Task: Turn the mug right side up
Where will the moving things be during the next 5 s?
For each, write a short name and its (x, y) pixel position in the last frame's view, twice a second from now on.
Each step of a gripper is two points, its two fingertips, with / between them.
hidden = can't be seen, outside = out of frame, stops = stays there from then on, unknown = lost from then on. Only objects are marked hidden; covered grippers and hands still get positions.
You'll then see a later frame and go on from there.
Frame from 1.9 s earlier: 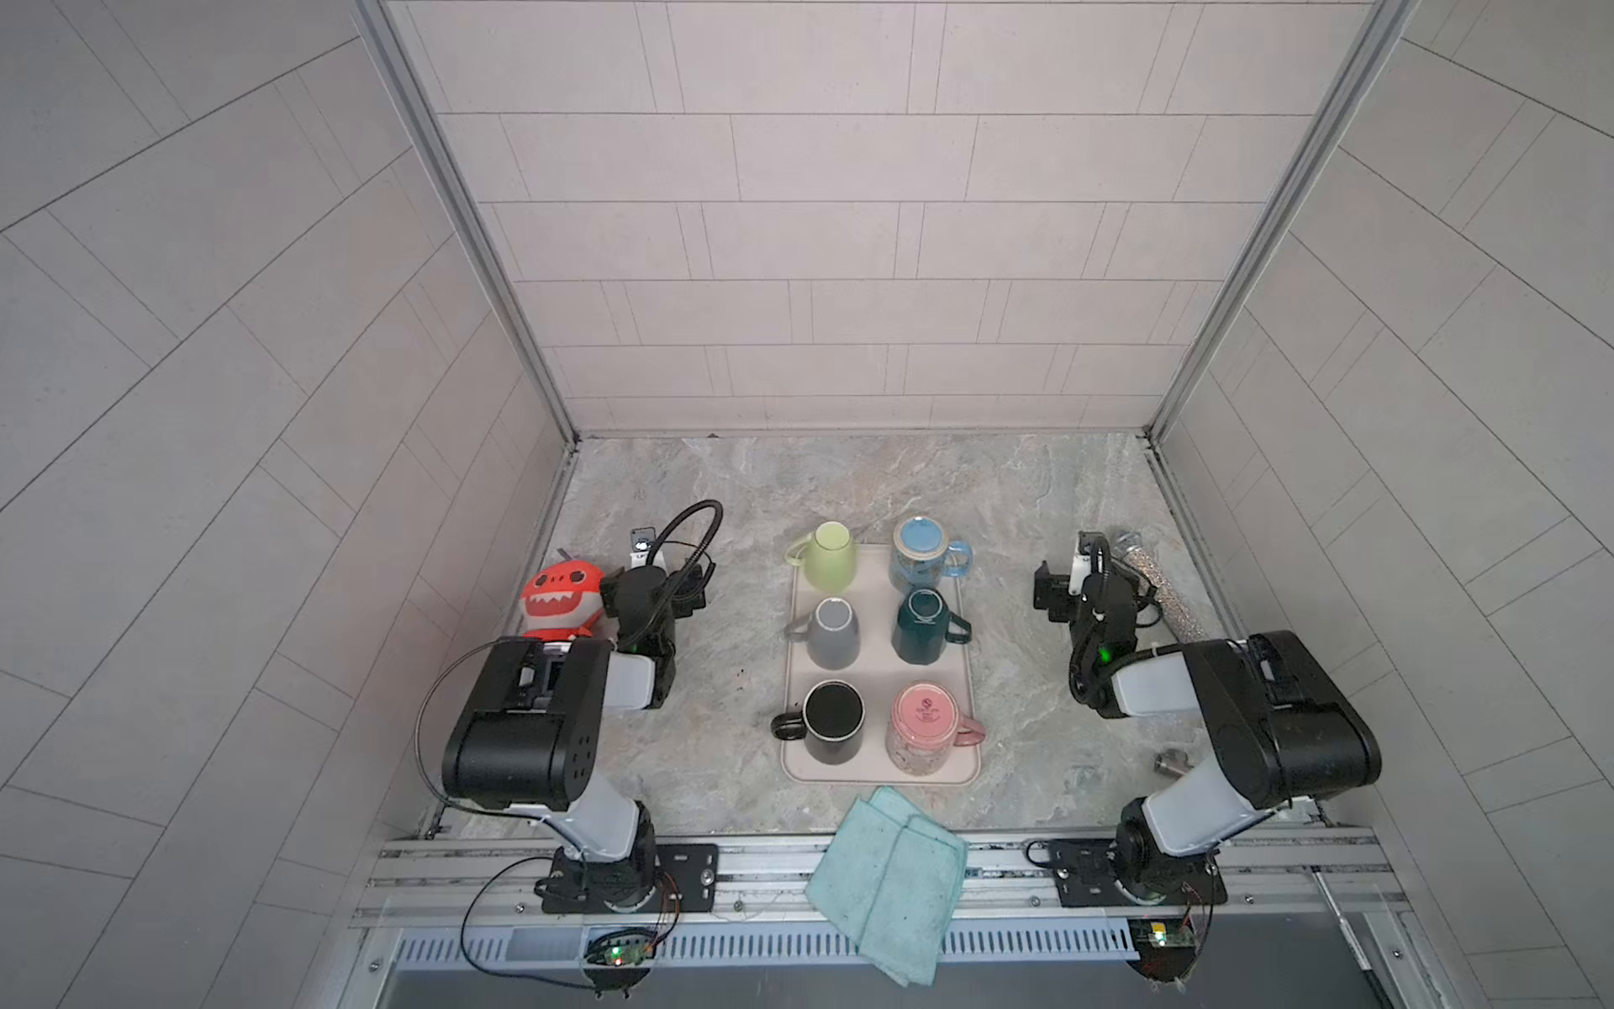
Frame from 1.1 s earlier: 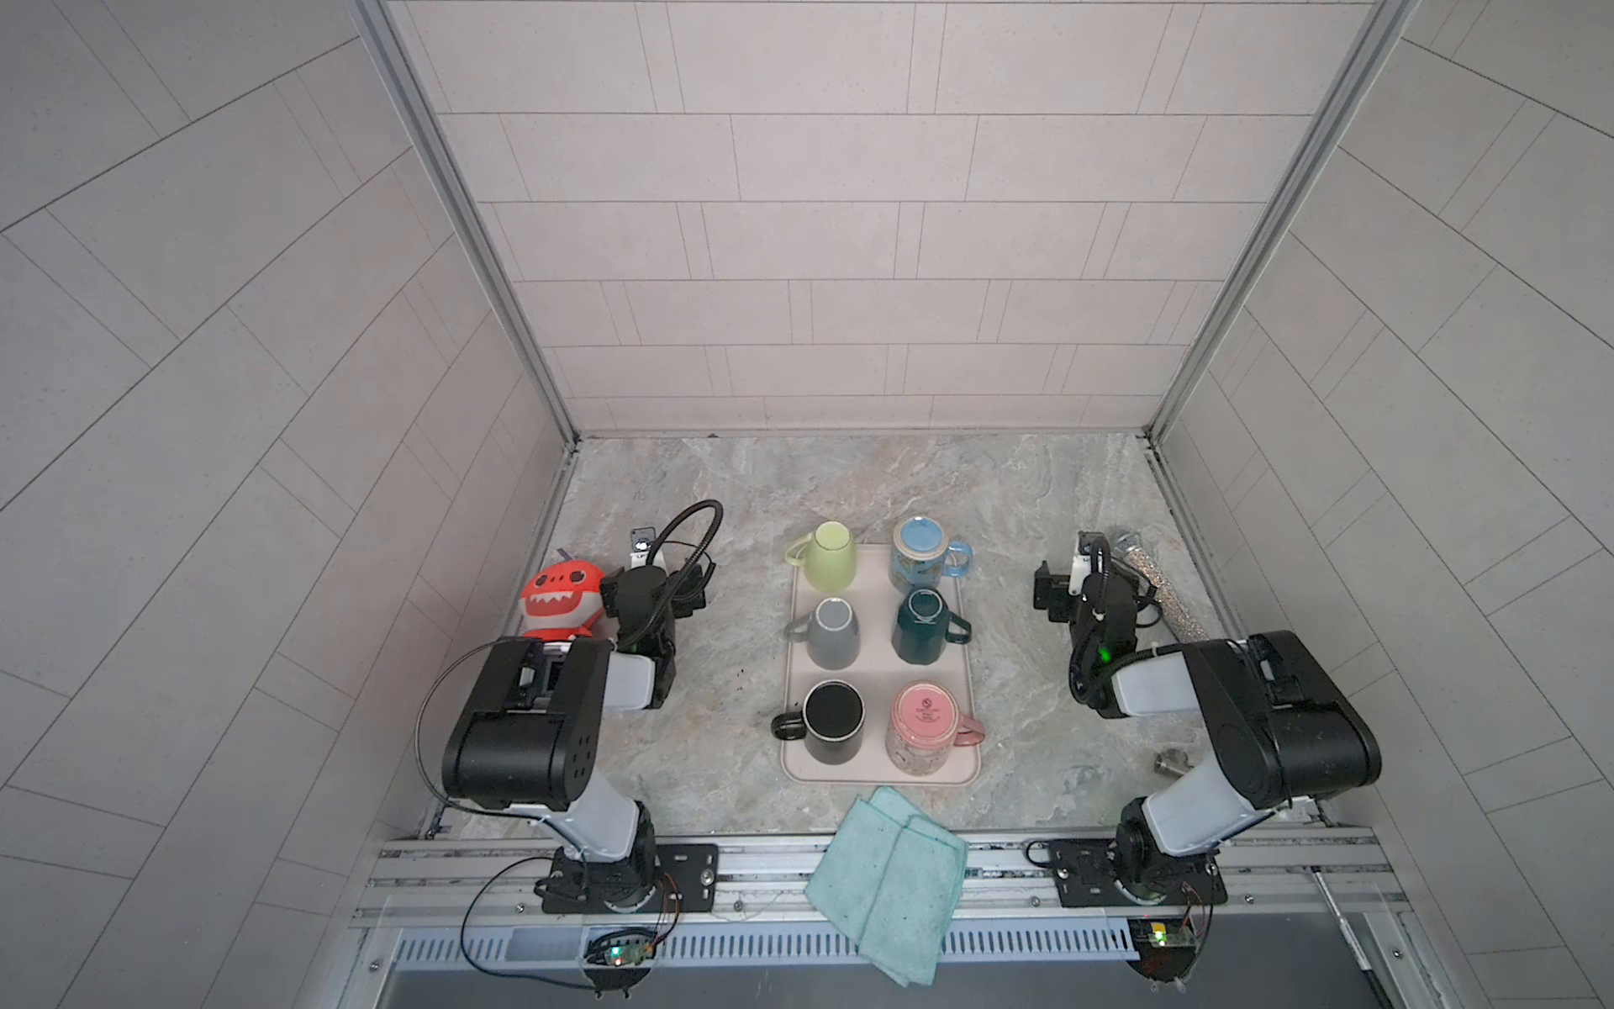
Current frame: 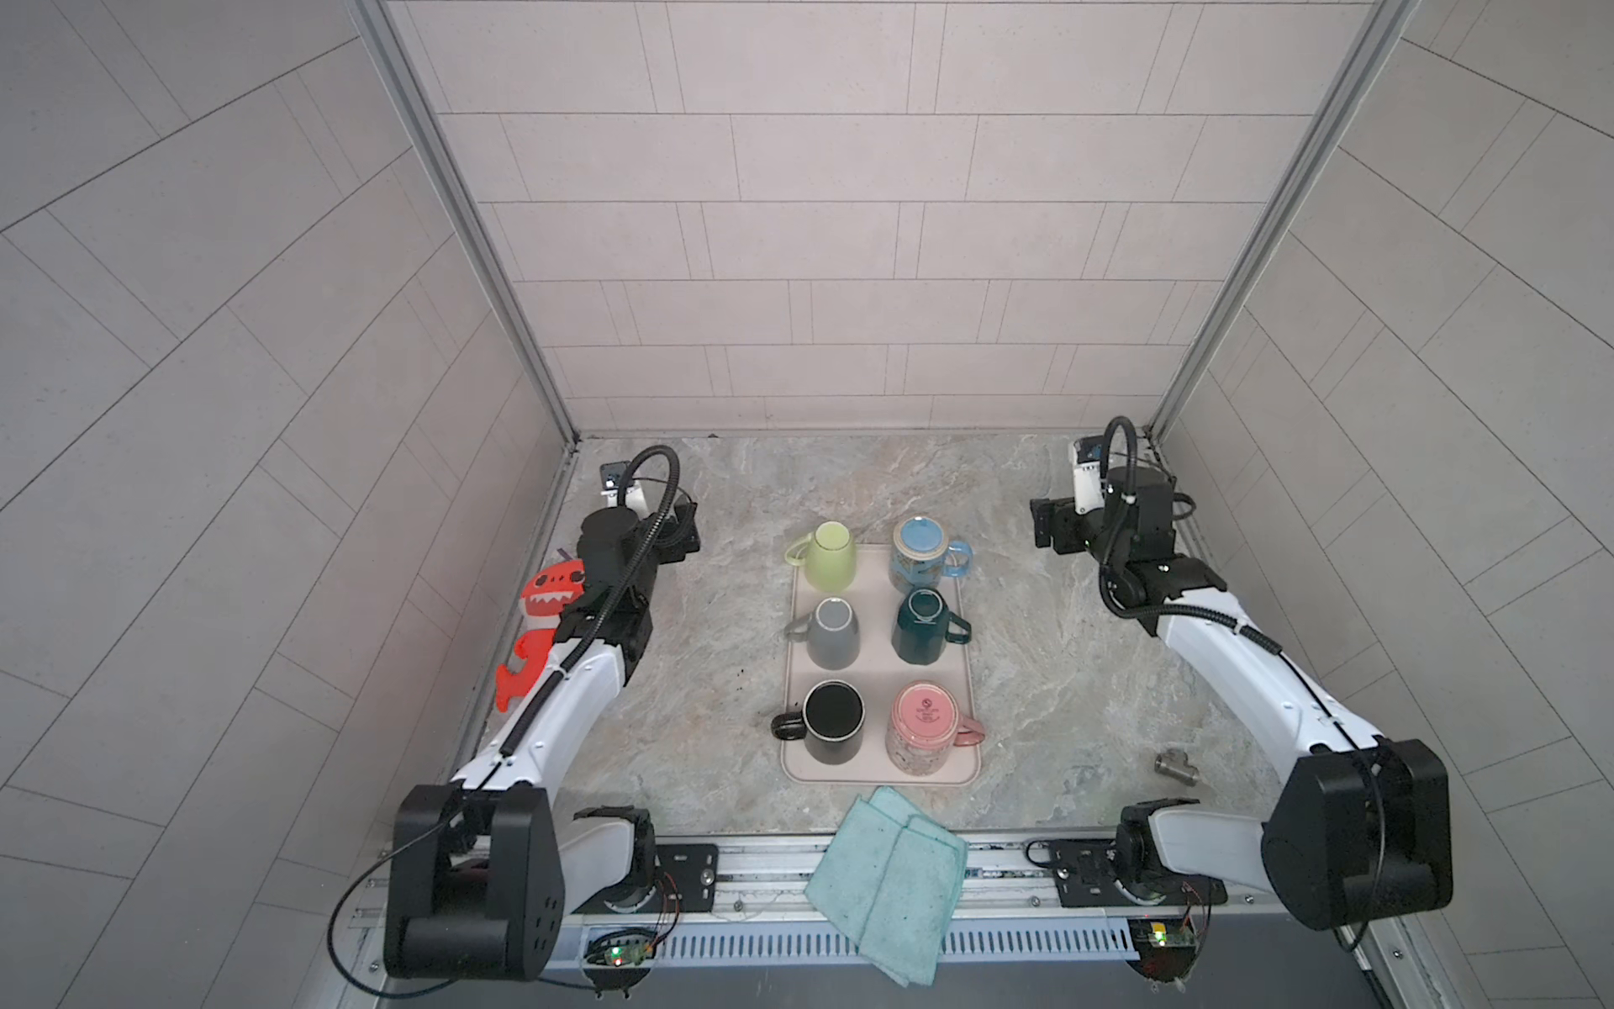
right gripper: (1044, 499)/(1029, 504) (994, 525)/(976, 563) (956, 527)/(984, 570) (963, 523)/(972, 576) (963, 508)/(965, 560) (957, 507)/(957, 559) (948, 513)/(950, 564) (944, 528)/(946, 563) (943, 538)/(949, 558) (940, 535)/(949, 550) (933, 520)/(943, 536)

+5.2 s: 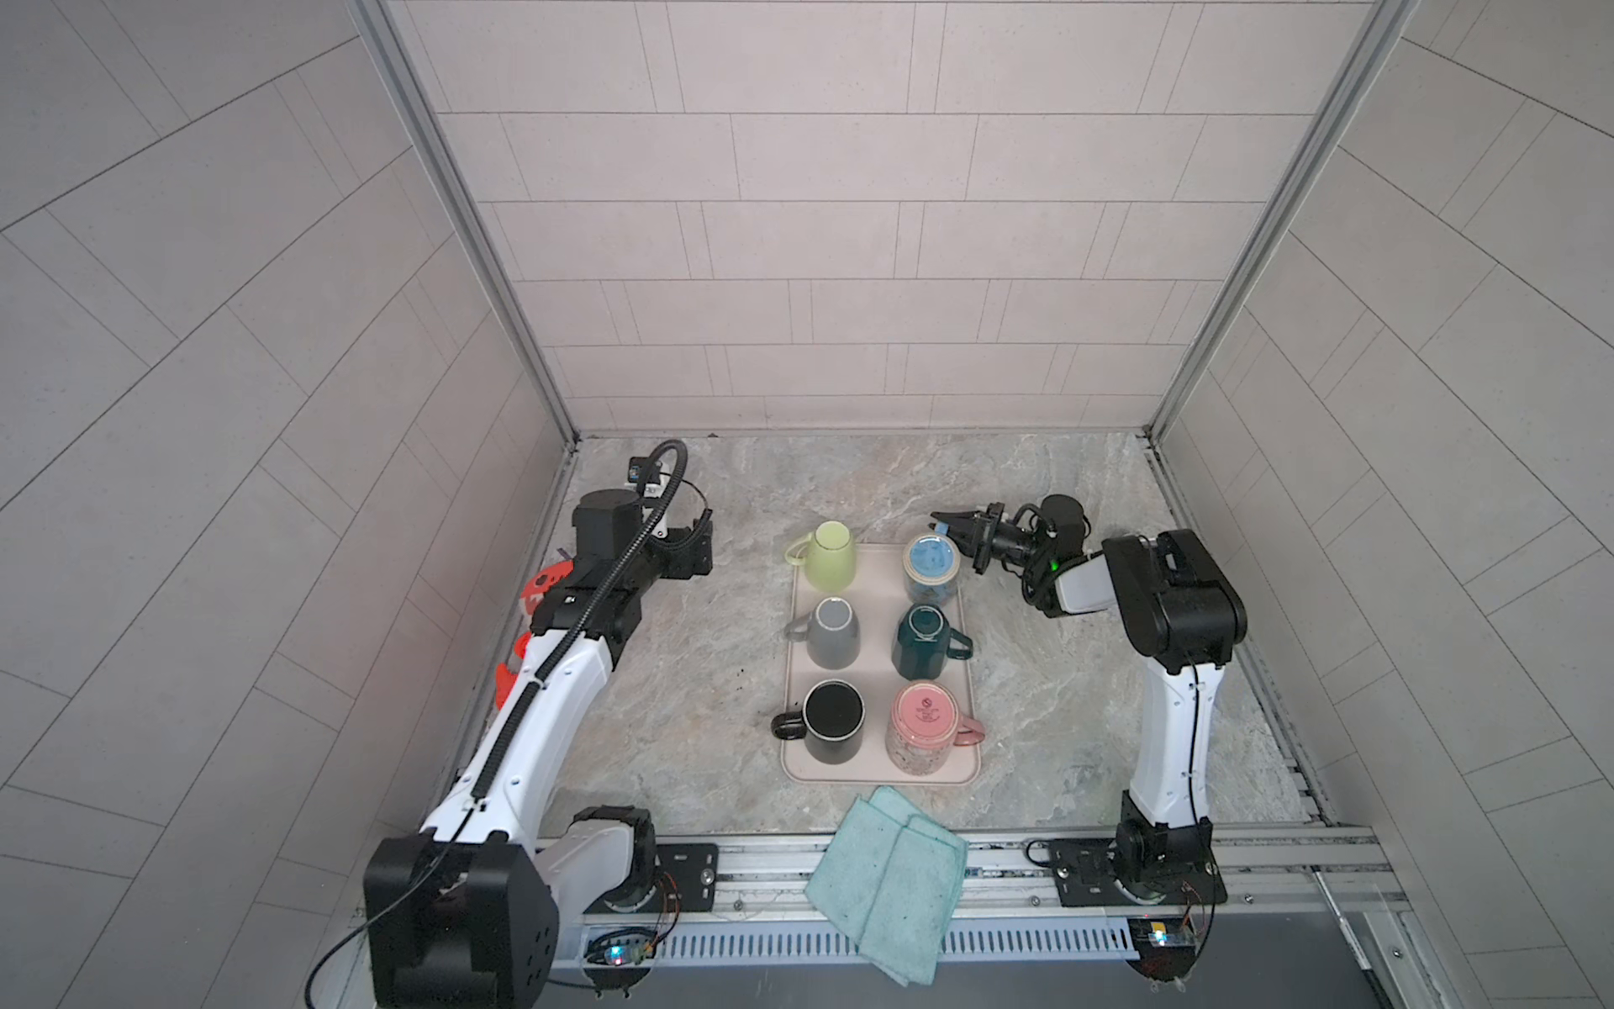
blue mug with yellow interior: (933, 568) (928, 555) (922, 551) (931, 541) (952, 528) (965, 499) (942, 466) (922, 452) (906, 453) (896, 449) (890, 449)
left gripper: (704, 510)/(714, 517) (704, 510)/(714, 517) (704, 508)/(714, 517) (711, 491)/(720, 499) (725, 461)/(733, 466) (771, 421)/(776, 426) (838, 414)/(843, 421) (866, 440)/(871, 450) (874, 447)/(880, 465) (865, 441)/(880, 469) (857, 439)/(877, 469)
right gripper: (931, 515)/(941, 530) (922, 502)/(933, 520) (914, 498)/(925, 516) (910, 495)/(920, 510) (910, 497)/(918, 507) (920, 497)/(913, 507) (902, 490)/(892, 498) (879, 485)/(869, 492) (866, 491)/(858, 498) (858, 487)/(851, 494) (853, 486)/(845, 494)

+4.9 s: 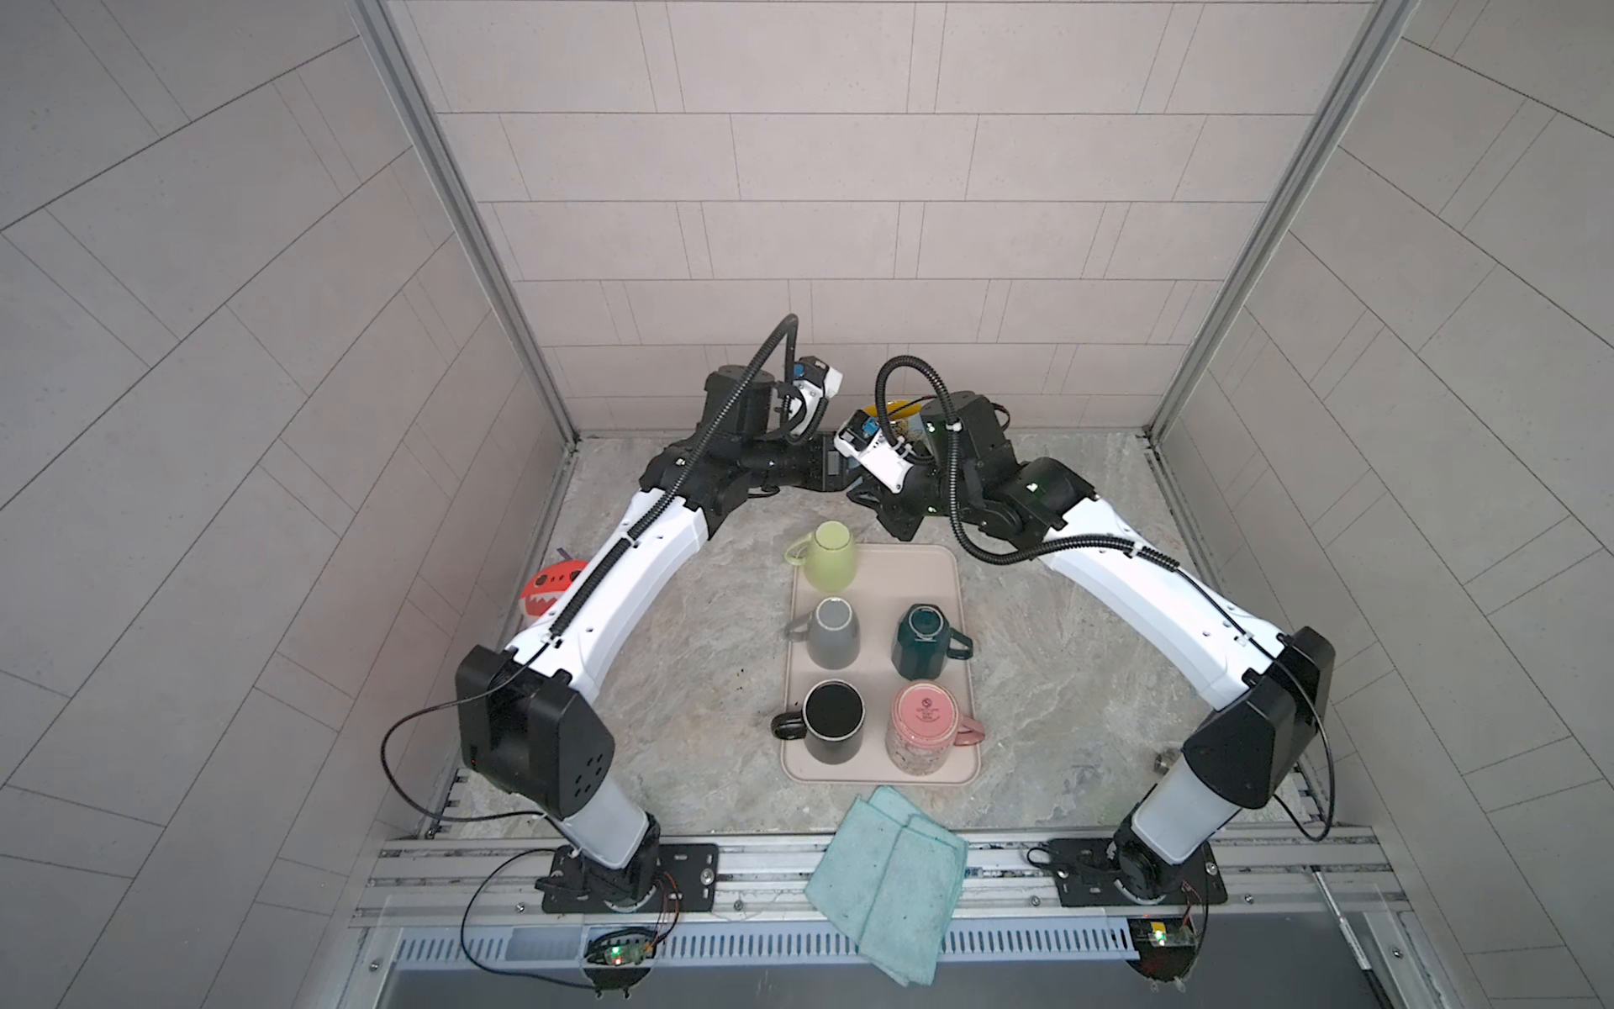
blue mug with yellow interior: (890, 449) (889, 449) (883, 446) (872, 442) (867, 446) (864, 450) (860, 475) (841, 446) (769, 446) (759, 463) (753, 468)
left gripper: (857, 439)/(878, 469) (856, 438)/(875, 466) (852, 437)/(872, 463) (848, 440)/(864, 459) (850, 449)/(860, 456) (850, 451)/(858, 456) (855, 468)/(865, 473) (839, 446)/(849, 451) (771, 446)/(781, 451) (762, 468)/(772, 470) (758, 473)/(768, 476)
right gripper: (852, 487)/(845, 494) (854, 483)/(846, 491) (850, 479)/(842, 486) (848, 477)/(839, 485) (852, 478)/(838, 489) (866, 467)/(843, 487) (889, 450)/(866, 470) (918, 458)/(896, 476) (951, 464)/(926, 481) (956, 474)/(933, 491) (960, 476)/(937, 492)

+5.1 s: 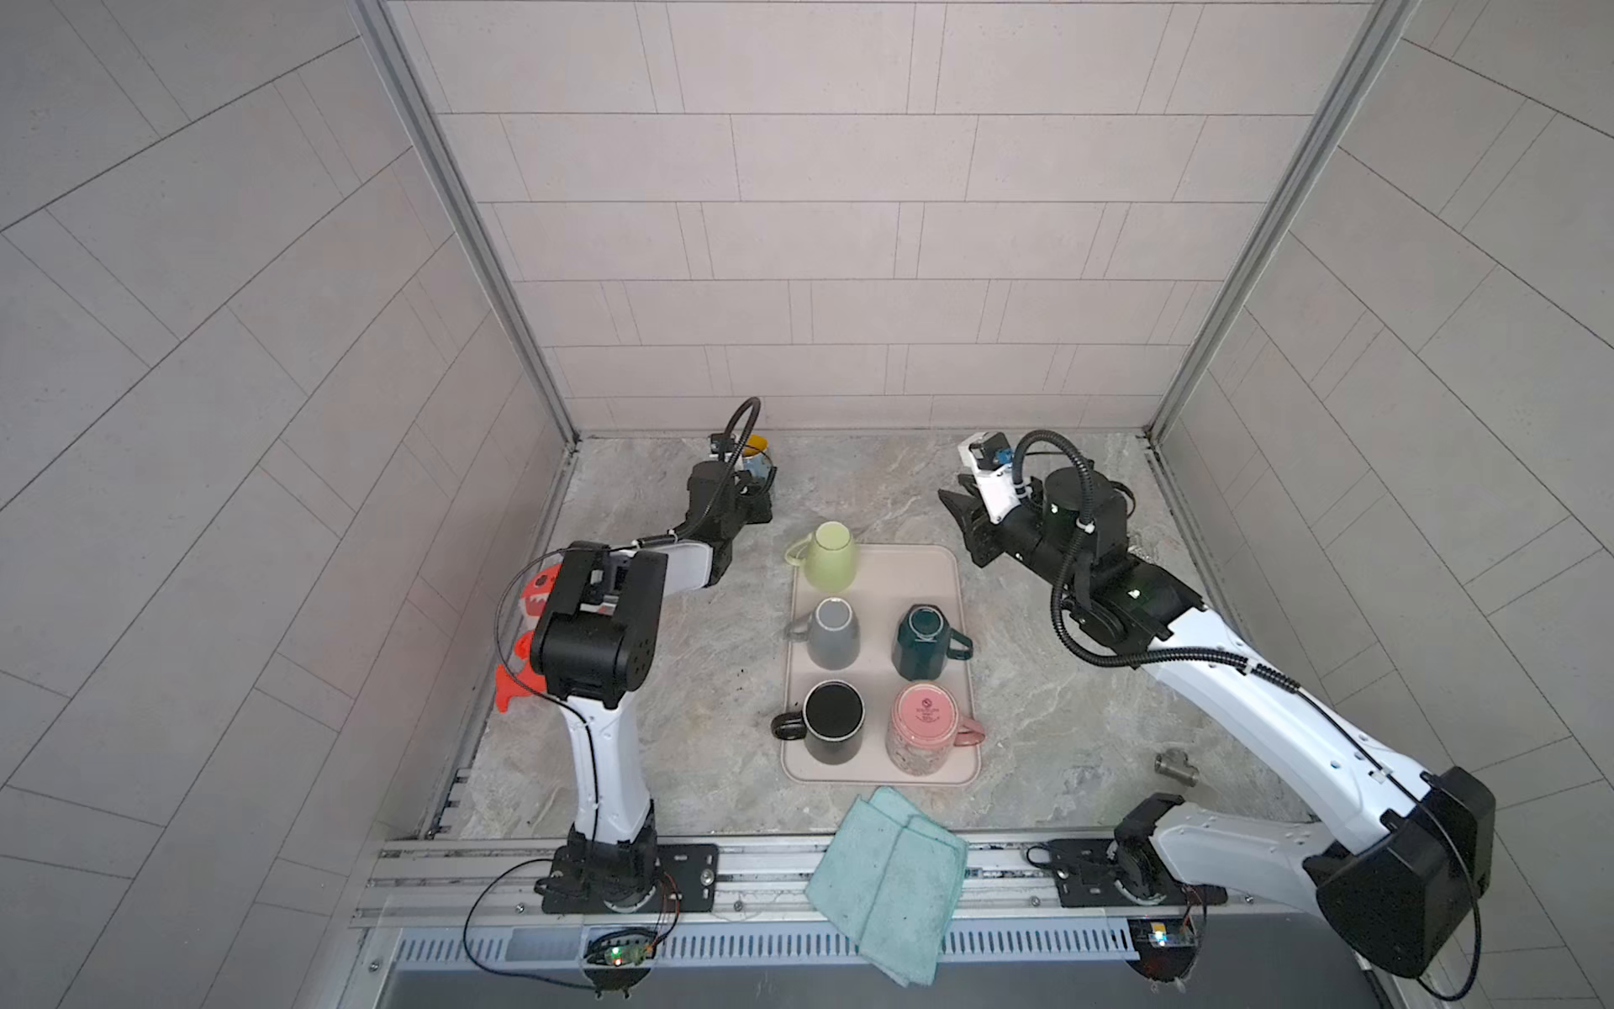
left gripper: (757, 474)/(767, 477) (754, 477)/(767, 479) (745, 479)/(771, 482) (742, 479)/(775, 483) (744, 481)/(778, 486) (740, 484)/(775, 489) (729, 482)/(764, 487) (724, 492)/(762, 500) (734, 504)/(769, 521) (779, 503)/(792, 525) (796, 533)/(789, 559)

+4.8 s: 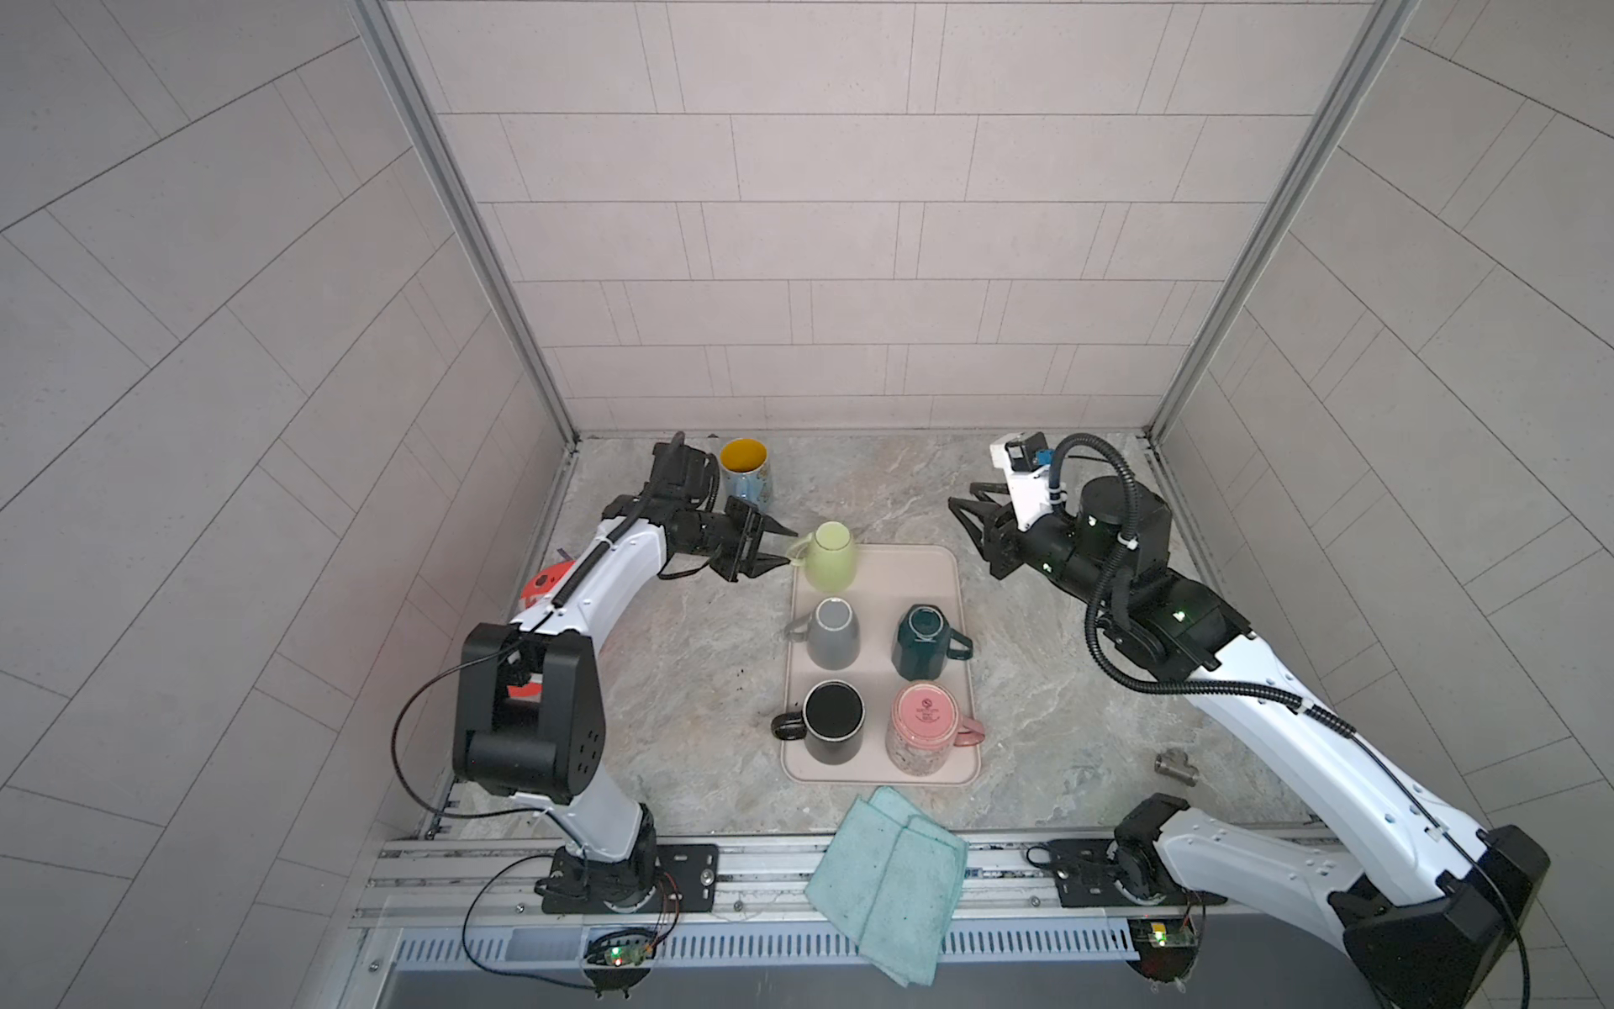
light green mug: (827, 555) (827, 555) (827, 555) (827, 555) (827, 555) (828, 557) (828, 562) (829, 567) (830, 564) (830, 548) (843, 516)
left gripper: (799, 535)/(792, 560) (788, 530)/(783, 556) (788, 537)/(785, 561) (791, 536)/(789, 560) (798, 529)/(795, 554) (806, 533)/(801, 556) (810, 536)/(806, 554) (814, 538)/(812, 551) (819, 532)/(816, 542) (824, 511)/(819, 521) (838, 477)/(833, 487)

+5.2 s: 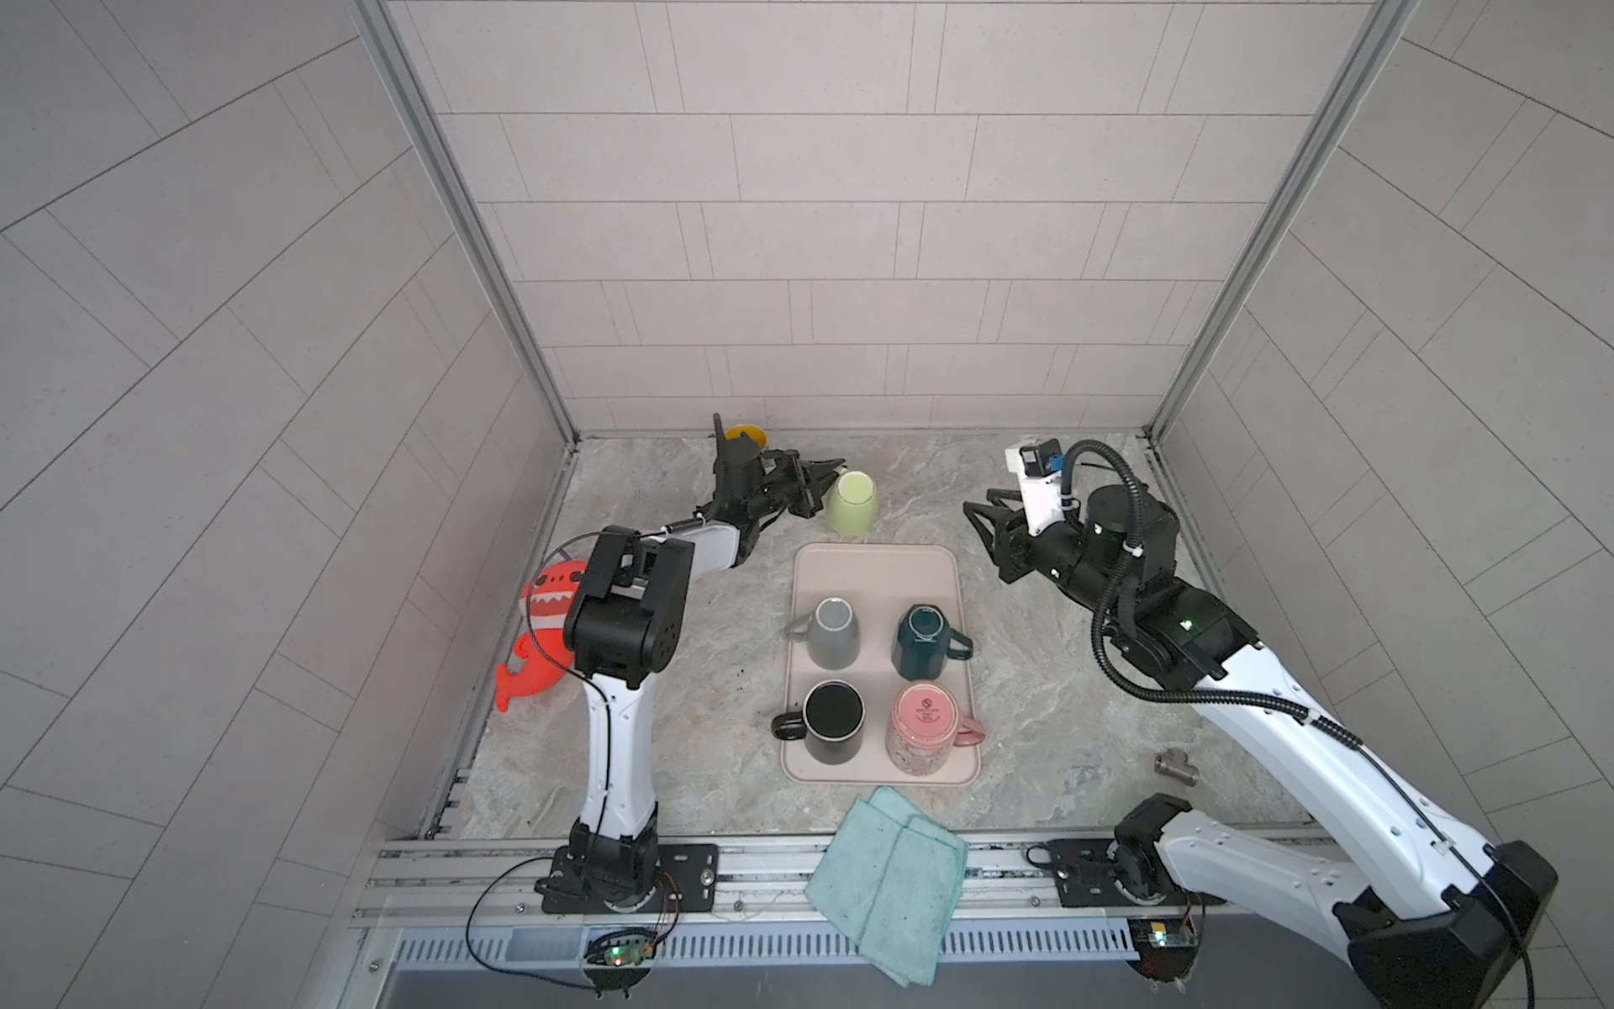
light green mug: (850, 502) (857, 482) (861, 470) (840, 474) (839, 472) (838, 470) (834, 465) (829, 459) (826, 455) (834, 458) (840, 462)
left gripper: (845, 462)/(840, 472) (855, 439)/(852, 449) (864, 427)/(860, 437) (857, 441)/(855, 449) (861, 458)/(862, 466) (864, 475)/(870, 483) (862, 479)/(870, 486) (858, 473)/(866, 481) (856, 470)/(864, 477) (864, 473)/(872, 480) (870, 477)/(878, 484)
right gripper: (986, 492)/(963, 504) (986, 492)/(963, 504) (985, 491)/(963, 504) (976, 444)/(953, 457) (942, 426)/(927, 440) (909, 408)/(901, 423) (891, 414)/(887, 429) (885, 436)/(882, 450) (879, 456)/(876, 469) stops

